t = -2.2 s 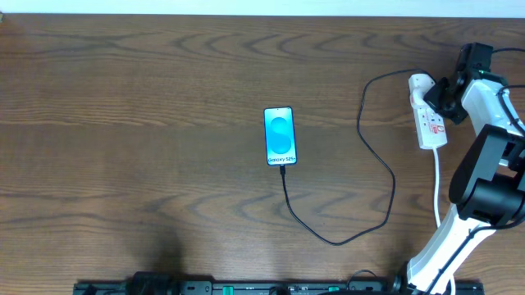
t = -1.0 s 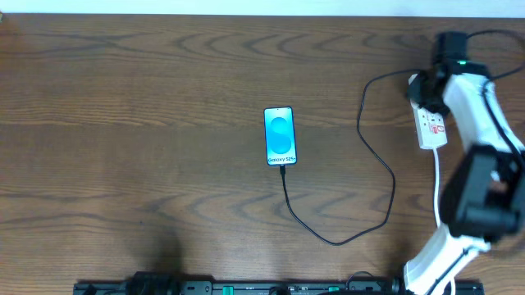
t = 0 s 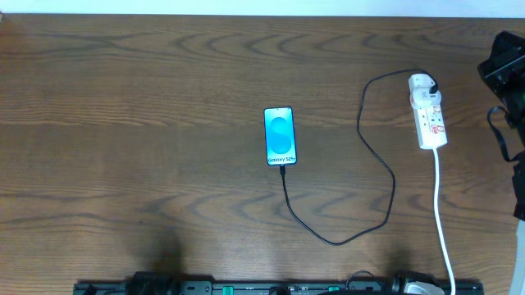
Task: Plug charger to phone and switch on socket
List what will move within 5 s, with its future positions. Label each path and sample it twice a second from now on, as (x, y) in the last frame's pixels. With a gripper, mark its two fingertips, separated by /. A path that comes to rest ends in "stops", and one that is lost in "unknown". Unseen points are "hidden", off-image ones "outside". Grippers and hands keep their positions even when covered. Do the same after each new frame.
robot's left gripper: (94, 285)/(149, 283) (93, 288)/(148, 280) (85, 279)/(142, 273) (99, 222)/(151, 215) (111, 192)/(159, 185) (121, 180)/(164, 172) (130, 172)/(170, 165) (133, 170)/(172, 163) stops
robot's right gripper: (502, 33)/(502, 33) (470, 37)/(470, 37) (463, 37)/(464, 38) (462, 36)/(464, 38) (462, 36)/(465, 39) (464, 37)/(468, 40) (471, 41)/(475, 45) (476, 46)/(481, 50) stops

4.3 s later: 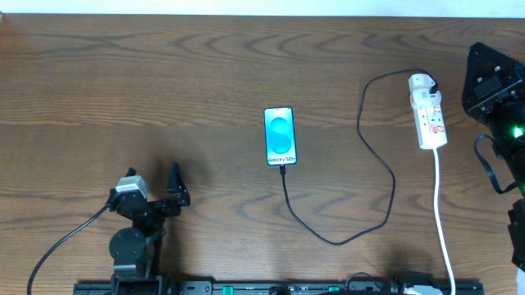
robot's left gripper: (134, 171)/(174, 165) (134, 170)/(175, 165) (133, 170)/(175, 165) (133, 170)/(174, 165) (133, 170)/(174, 165) (133, 170)/(175, 165) (131, 168)/(176, 167) (131, 167)/(176, 168) (131, 167)/(176, 168) (139, 166)/(184, 169) (139, 166)/(184, 169)
robot's right gripper: (476, 46)/(481, 50) (476, 46)/(481, 50) (476, 47)/(481, 51) (489, 57)/(494, 61) (505, 74)/(511, 78) stops

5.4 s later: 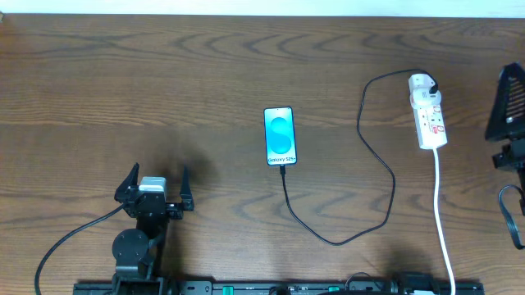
robot's right gripper: (511, 65)/outside (459, 107)/(495, 135) (445, 151)/(488, 181) (428, 143)/(473, 167) (392, 155)/(432, 159) (382, 163)/(420, 163) (376, 169)/(416, 167) (375, 171)/(421, 164) (382, 169)/(429, 166) (386, 168)/(432, 167) (388, 167)/(435, 168)

